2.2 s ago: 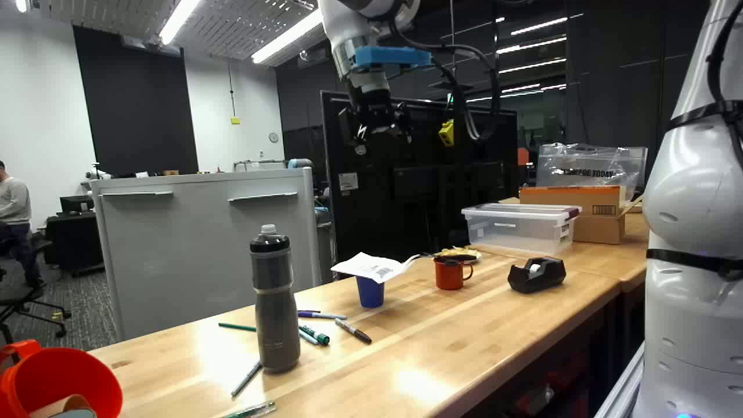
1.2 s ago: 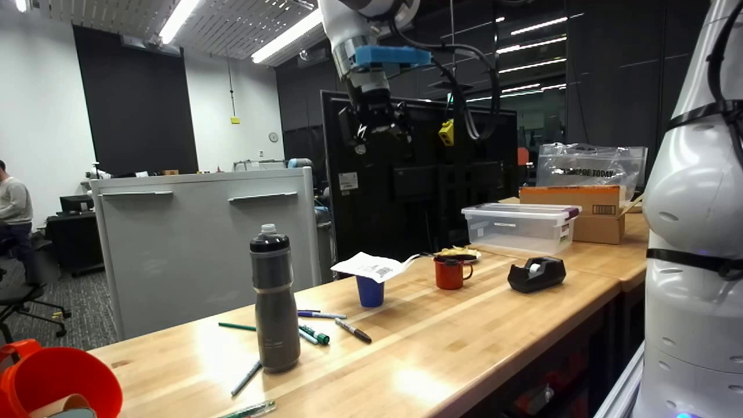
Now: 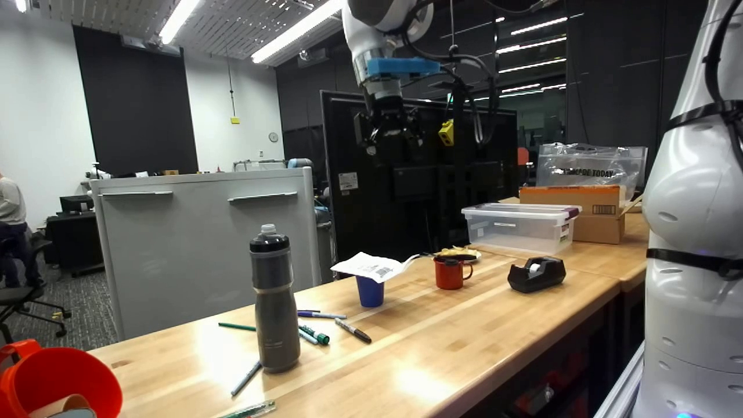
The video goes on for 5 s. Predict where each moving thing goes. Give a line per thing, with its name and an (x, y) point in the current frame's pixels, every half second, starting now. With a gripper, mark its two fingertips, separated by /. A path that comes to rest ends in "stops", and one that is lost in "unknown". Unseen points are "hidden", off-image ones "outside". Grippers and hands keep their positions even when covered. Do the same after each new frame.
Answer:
gripper: (416, 161)/(381, 167) (423, 173)/(385, 179) (426, 180)/(389, 186) (440, 184)/(411, 195) (444, 203)/(418, 213) (453, 212)/(434, 222) (457, 208)/(441, 219) (459, 207)/(438, 216) (458, 221)/(435, 228) (466, 235)/(444, 243) (472, 233)/(453, 241)

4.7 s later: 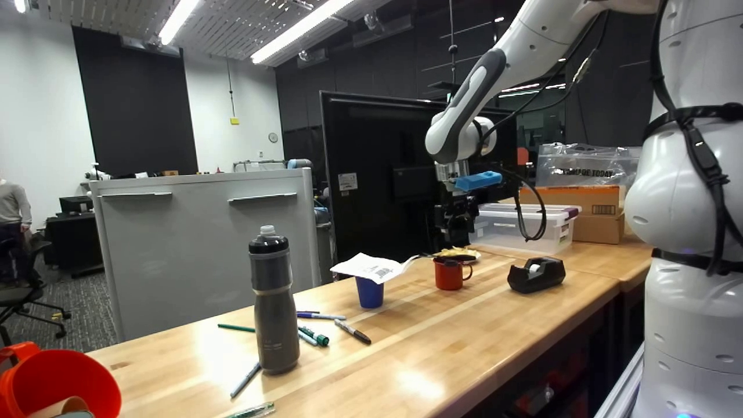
gripper: (470, 234)/(449, 242) (469, 233)/(452, 241) (466, 236)/(454, 244) (460, 241)/(449, 249) (451, 237)/(439, 244) (466, 245)/(454, 251) (476, 254)/(463, 260) (481, 254)/(467, 261) (483, 252)/(469, 258) (470, 244)/(456, 250) (458, 240)/(443, 246)

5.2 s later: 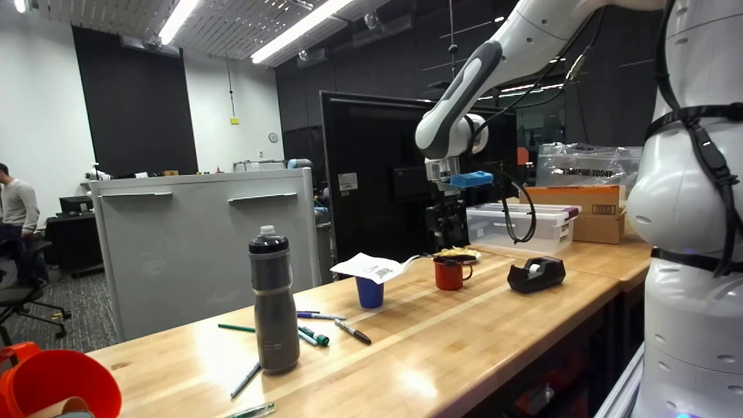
gripper: (458, 240)/(443, 246) (460, 240)/(444, 247) (462, 246)/(445, 252) (463, 246)/(443, 252) (463, 246)/(443, 252) (463, 246)/(443, 252) (464, 247)/(446, 255) (468, 247)/(454, 258) (465, 248)/(451, 258) (463, 254)/(448, 263) (462, 254)/(448, 263)

